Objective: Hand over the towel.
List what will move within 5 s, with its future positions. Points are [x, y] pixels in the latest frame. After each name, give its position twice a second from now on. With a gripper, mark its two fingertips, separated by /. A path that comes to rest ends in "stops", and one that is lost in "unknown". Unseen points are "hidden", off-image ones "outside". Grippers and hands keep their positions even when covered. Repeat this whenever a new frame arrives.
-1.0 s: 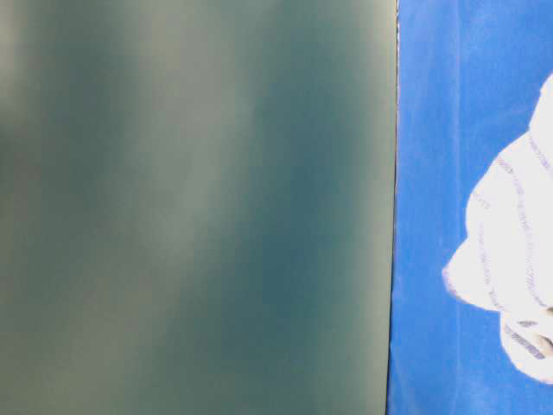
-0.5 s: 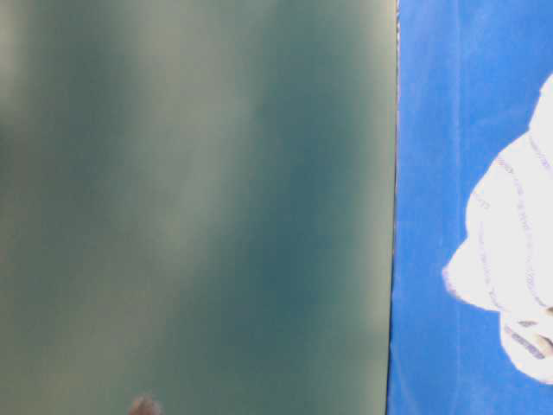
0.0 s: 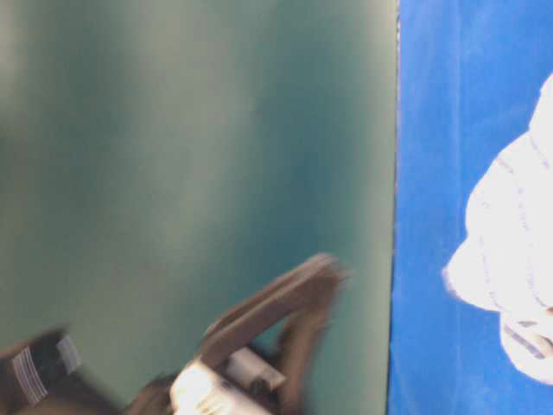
white towel with blue stripes: [517, 241] [522, 241] [523, 230] [357, 209] [246, 207] [203, 222] [196, 232] [200, 236] [205, 238] [210, 239] [222, 194]
left gripper: [344, 273]/[327, 258] [551, 230]/[507, 227] [535, 237]/[521, 232] [230, 209]/[226, 209] [51, 207]/[49, 209] [8, 229]/[8, 229] [0, 233]/[0, 233] [0, 234]/[2, 235] [0, 236]/[5, 238] [0, 237]/[8, 242] outside
right gripper: outside outside outside outside outside [105, 19]/[90, 21] [117, 181]/[116, 160] [129, 270]/[135, 241] [140, 284]/[144, 260] [151, 298]/[152, 280] [174, 255]/[173, 243]

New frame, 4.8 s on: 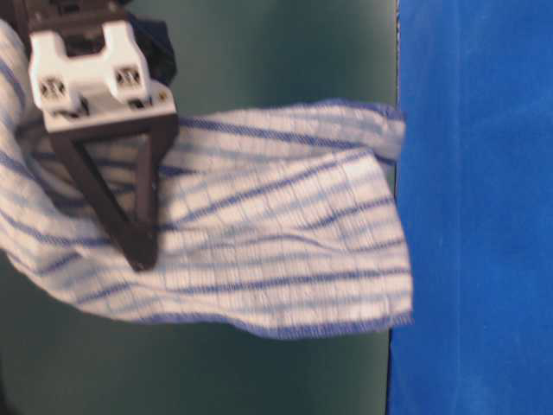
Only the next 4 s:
white towel with blue stripes: [200, 207] [259, 170] [319, 136] [387, 171] [456, 206] [521, 246] stops
left gripper: outside outside [15, 408]/[8, 400] [18, 407]/[11, 399] [21, 407]/[13, 397] [22, 405]/[15, 396] [25, 404]/[17, 395] [28, 407]/[19, 399] outside
right gripper: [143, 268]/[143, 254] [230, 233]/[226, 222] [317, 199]/[307, 192] [399, 205]/[369, 196] [482, 212]/[431, 199] [479, 209]/[442, 209] [233, 134]/[215, 141] [114, 89]/[103, 96] outside

